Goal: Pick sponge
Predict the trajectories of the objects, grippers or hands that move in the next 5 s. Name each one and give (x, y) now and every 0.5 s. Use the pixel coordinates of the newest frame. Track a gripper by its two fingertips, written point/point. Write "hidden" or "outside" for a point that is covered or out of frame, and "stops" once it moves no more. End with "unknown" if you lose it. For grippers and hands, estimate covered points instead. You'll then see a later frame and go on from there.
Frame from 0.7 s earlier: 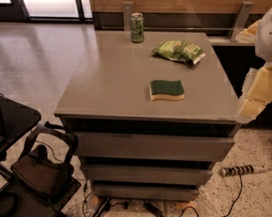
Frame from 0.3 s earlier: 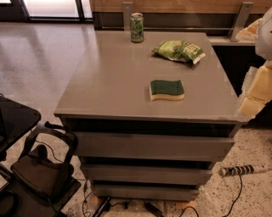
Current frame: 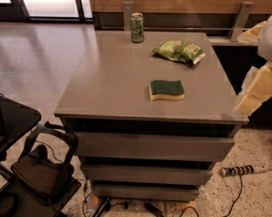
robot gripper: (235, 116)/(238, 39) (222, 110)/(239, 53) (207, 104)/(230, 60) (193, 101)/(218, 65) (184, 104)/(210, 70) (176, 105)/(203, 73) (173, 104)/(200, 71) (169, 103)/(196, 69) (165, 104)/(191, 70) (161, 105)/(185, 73) (159, 103)/(176, 79)

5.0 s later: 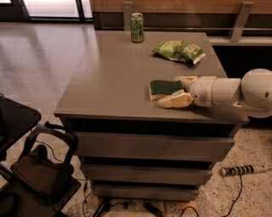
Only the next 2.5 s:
green and yellow sponge: (167, 90) (165, 91) (164, 91) (161, 88) (155, 80) (149, 73)
robot gripper: (159, 103)/(176, 79) (158, 99)/(172, 80) (158, 98)/(170, 81) (156, 96)/(168, 78) (151, 89)/(161, 68) (145, 82)/(155, 58)

